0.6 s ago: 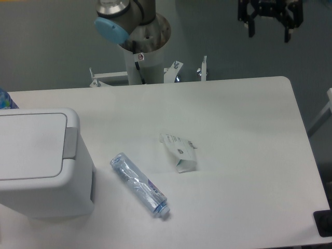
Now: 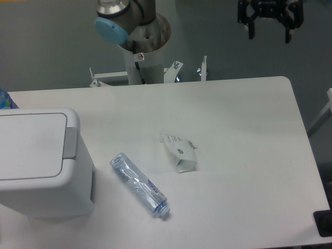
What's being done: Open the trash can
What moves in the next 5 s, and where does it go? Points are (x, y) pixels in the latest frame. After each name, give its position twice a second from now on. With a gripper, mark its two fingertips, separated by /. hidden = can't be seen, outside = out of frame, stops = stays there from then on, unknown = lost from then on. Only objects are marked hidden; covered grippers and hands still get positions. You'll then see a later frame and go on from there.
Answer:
gripper: (289, 40)/(255, 37) (284, 55)/(246, 57) (257, 70)/(218, 74) (211, 87)/(175, 86) (168, 110)/(131, 105) (133, 135)/(95, 131) (118, 147)/(79, 141) (110, 151)/(71, 145) (110, 152)/(71, 146) (111, 153)/(72, 147) (113, 153)/(75, 148)

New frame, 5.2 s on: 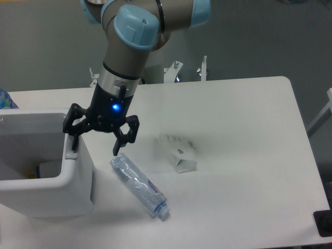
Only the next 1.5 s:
gripper: (113, 153)/(75, 148) (121, 151)/(79, 147) (201, 128)/(159, 139) (265, 94)/(224, 106)

